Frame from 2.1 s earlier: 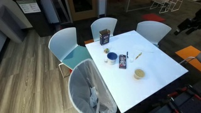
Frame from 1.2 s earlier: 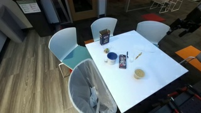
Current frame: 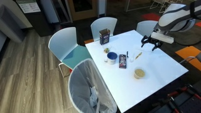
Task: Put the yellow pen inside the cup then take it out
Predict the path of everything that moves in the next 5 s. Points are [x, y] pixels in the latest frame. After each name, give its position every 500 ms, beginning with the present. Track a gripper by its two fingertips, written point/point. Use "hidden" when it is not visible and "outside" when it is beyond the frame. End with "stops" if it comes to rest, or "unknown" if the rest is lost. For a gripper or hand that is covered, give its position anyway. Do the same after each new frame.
yellow pen: [138, 56] [138, 56] [138, 56] [139, 56] [139, 56] [143, 54] [146, 53] [144, 55] [139, 57] [137, 61] [137, 64]
gripper: [152, 50]/[142, 47] [148, 54]/[139, 51] [146, 57]/[138, 53] [142, 55]/[138, 53] [140, 55]/[139, 54] [147, 50]/[146, 50] [147, 48]/[145, 47] [146, 49]/[144, 49] [139, 51]/[138, 51] [136, 56]/[134, 57] [137, 58]/[135, 59]

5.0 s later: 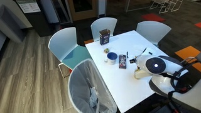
yellow pen: [137, 64] [137, 64] [137, 65] [137, 65] [134, 66] [133, 66] [136, 65] [138, 62] [136, 61] [132, 62] [133, 61]
clear plastic cup of grains: [139, 74] [139, 74] [139, 74] [139, 74] [138, 73] [137, 71] [137, 70] [137, 70] [136, 69] [135, 68] [134, 67]
gripper: [137, 58]/[135, 59] [137, 60]/[135, 60] [136, 62]/[135, 62] [137, 60]/[135, 60] [132, 59]/[131, 60] [131, 61]/[129, 62] [135, 61]/[134, 61] [137, 58]/[135, 58] [136, 55]/[134, 56] [128, 57]/[127, 57] [130, 57]/[128, 57]

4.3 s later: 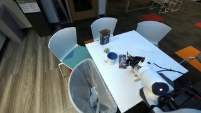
yellow pen: [132, 62] [133, 61] [133, 61] [134, 60] [133, 60] [133, 60] [131, 58] [130, 57] [130, 55] [139, 50] [146, 46]
clear plastic cup of grains: [135, 68] [134, 67] [133, 67] [132, 66] [132, 66] [132, 66] [131, 66] [130, 66] stops
gripper: [131, 56]/[129, 57] [128, 57]/[127, 57] [133, 56]/[132, 56] [134, 55]/[132, 56] [132, 54]/[131, 54] [133, 55]/[132, 55] [128, 55]/[127, 56] [131, 52]/[129, 53] [128, 50]/[127, 50] [142, 45]/[140, 45] [147, 42]/[146, 42]

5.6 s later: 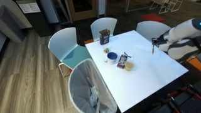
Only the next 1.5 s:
yellow pen: [153, 48] [151, 54] [149, 61] [147, 67]
gripper: [155, 43]/[153, 43] [152, 52]/[150, 52] [150, 62]/[148, 62] [148, 62]/[143, 61]

